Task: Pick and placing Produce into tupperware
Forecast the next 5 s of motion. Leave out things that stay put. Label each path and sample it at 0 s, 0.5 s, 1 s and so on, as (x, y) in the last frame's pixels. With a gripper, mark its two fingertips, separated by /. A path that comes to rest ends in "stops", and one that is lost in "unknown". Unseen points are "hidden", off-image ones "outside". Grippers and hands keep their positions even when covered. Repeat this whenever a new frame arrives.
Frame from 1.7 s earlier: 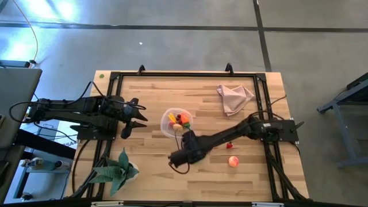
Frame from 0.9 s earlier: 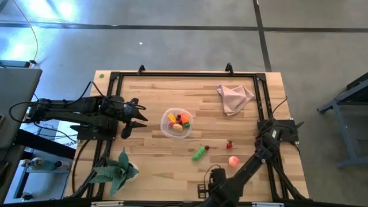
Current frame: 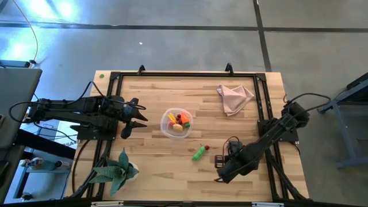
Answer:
robot's right gripper: (230, 165)/(234, 166) (236, 161)/(240, 161) (230, 159)/(235, 159) (228, 155)/(236, 155) (229, 159)/(237, 160) (230, 161)/(240, 163) (231, 161)/(241, 164) (229, 161)/(240, 164) stops

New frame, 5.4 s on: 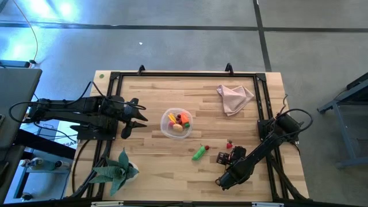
toy peach: hidden hidden (221, 152) (212, 148) (192, 128) hidden hidden hidden hidden hidden (173, 116)
robot's right gripper: (228, 158)/(238, 162) (228, 158)/(236, 161) (219, 151)/(227, 152) (209, 149)/(216, 146) (190, 136)/(197, 129) (175, 111)/(182, 105) (168, 114)/(174, 108) (169, 117)/(175, 112) (170, 119)/(175, 114) (168, 120)/(175, 113) (175, 121)/(185, 118)

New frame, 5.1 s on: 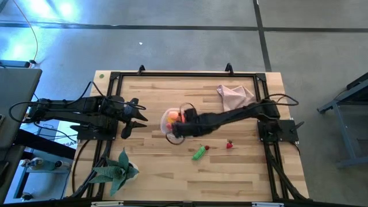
robot's right gripper: (178, 124)/(189, 123) (205, 138)/(217, 140) (222, 140)/(234, 144) (222, 142)/(232, 147) (225, 144)/(235, 149) (224, 143)/(233, 148) (224, 143)/(233, 148) (225, 144)/(232, 147) stops

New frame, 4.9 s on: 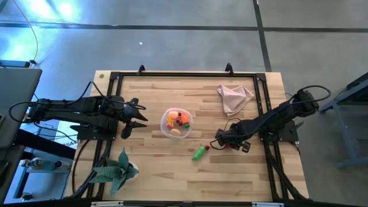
red toy strawberry: (229, 145) (229, 145) (228, 144) (213, 137) (188, 124) (171, 119) hidden hidden hidden (177, 124) (177, 124)
robot's right gripper: (225, 145)/(230, 147) (225, 145)/(229, 147) (225, 145)/(229, 147) (215, 135)/(219, 137) (188, 112)/(192, 111) (178, 118)/(181, 116) (176, 121)/(180, 119) (175, 122)/(181, 118) (184, 124)/(191, 122) (191, 148)/(198, 150) (198, 158)/(204, 163)

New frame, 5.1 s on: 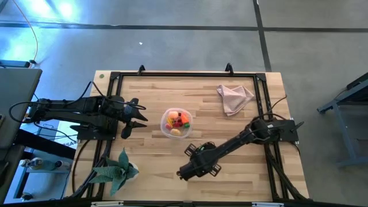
robot's right gripper: (199, 156)/(205, 161) (197, 149)/(203, 154) (197, 151)/(203, 155) (197, 152)/(202, 155) (197, 152)/(201, 155) (193, 145)/(197, 148) (183, 127)/(188, 125) (173, 116)/(177, 114) (175, 121)/(179, 119) stops

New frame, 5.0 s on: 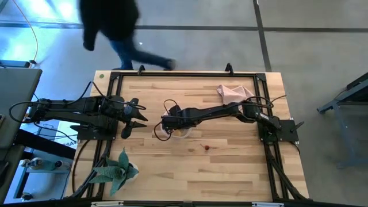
robot's right gripper: (175, 122)/(179, 119) (175, 122)/(182, 118) (181, 123)/(188, 120) (202, 148)/(210, 146) (200, 146)/(206, 140) (210, 123)/(215, 116) (215, 140)/(220, 136) (208, 147)/(211, 140) (208, 154)/(210, 146) stops

